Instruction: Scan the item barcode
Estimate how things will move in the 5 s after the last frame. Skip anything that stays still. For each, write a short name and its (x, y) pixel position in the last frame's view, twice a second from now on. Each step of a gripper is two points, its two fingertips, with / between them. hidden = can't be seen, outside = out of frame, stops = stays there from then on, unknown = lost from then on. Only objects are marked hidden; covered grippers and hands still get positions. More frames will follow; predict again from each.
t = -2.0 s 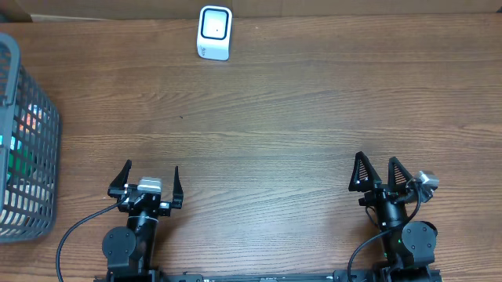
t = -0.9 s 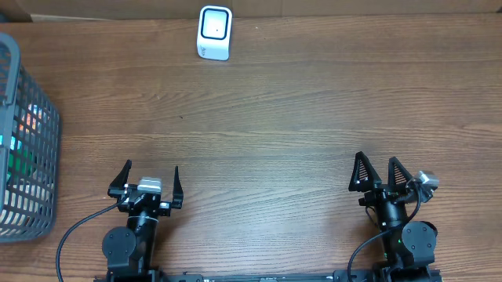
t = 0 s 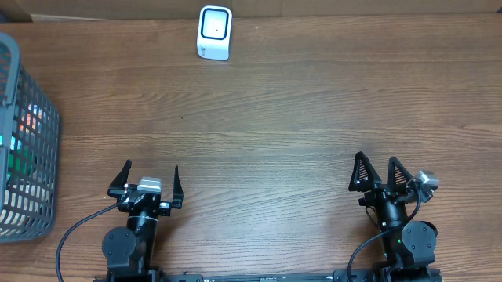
robot's left gripper: (131, 162)/(175, 167) (132, 165)/(175, 168) (120, 138)/(167, 142) (117, 87)/(164, 87) outside/(32, 36) outside outside outside (1, 179)/(21, 141) (5, 178)/(26, 141) (18, 182)/(36, 151)

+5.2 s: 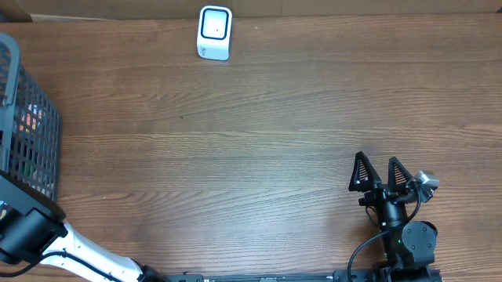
jar with green lid: (21, 163) hidden hidden (139, 77) (218, 123) (244, 133) stops
robot's left gripper: (21, 178)/(34, 156) outside outside (131, 79)/(161, 69) (214, 120)/(238, 118) (232, 133)/(255, 133) (235, 133)/(258, 132) (229, 129)/(265, 128) (205, 61)/(250, 55) (56, 49)/(103, 19) outside

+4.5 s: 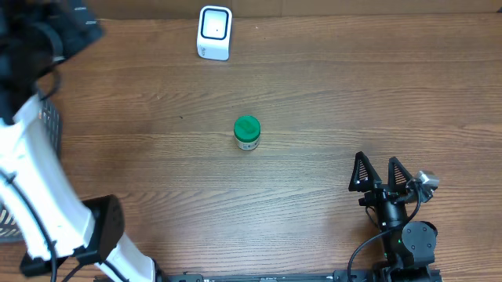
cream plastic pouch: (20, 202) (20, 202) (20, 202) (20, 202) (20, 202) (19, 199) (16, 193) (78, 181) (151, 168) (199, 169) (210, 179)
robot's left gripper: (42, 52)/(89, 19) outside outside outside outside (4, 225)/(15, 197) (7, 203)/(8, 201) outside outside (179, 92)/(180, 92) (145, 71)/(186, 63)

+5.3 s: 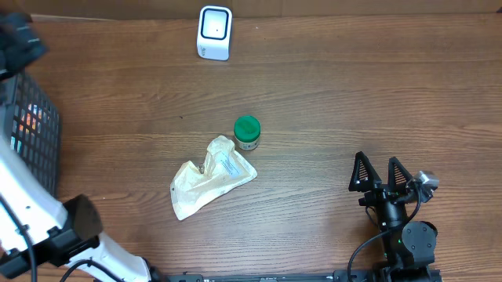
teal wipes packet: (9, 152) (9, 152) (9, 152) (7, 150) (1, 138) (1, 128) (59, 115) (117, 101) (169, 96) (197, 123) (202, 128)
robot's left gripper: outside/(36, 42) outside outside/(6, 145) outside/(20, 154) outside/(17, 163) outside outside (109, 92)/(109, 92) (161, 117)/(161, 117) (172, 125)/(206, 131) (98, 63)/(144, 52)

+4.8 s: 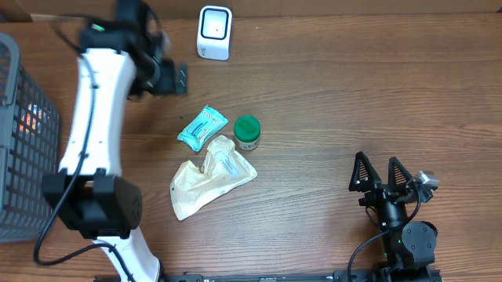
orange tissue pack: (30, 119) (30, 119) (32, 117) (34, 114) (36, 112) (40, 118) hidden hidden (243, 116) (290, 148) (277, 152)
robot's left gripper: (146, 94)/(186, 91) outside/(11, 41) outside (7, 149)/(25, 122) (19, 141)/(38, 120) (33, 132)/(33, 132) outside (55, 89)/(55, 89) (234, 109)/(234, 109) (282, 144)/(284, 145) (262, 121)/(281, 122)

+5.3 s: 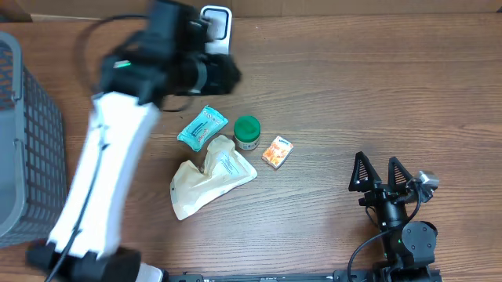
robot's left gripper: (209, 76)/(232, 74) (14, 97)/(38, 73) outside outside outside outside/(3, 146) outside outside outside outside (171, 82)/(171, 82)

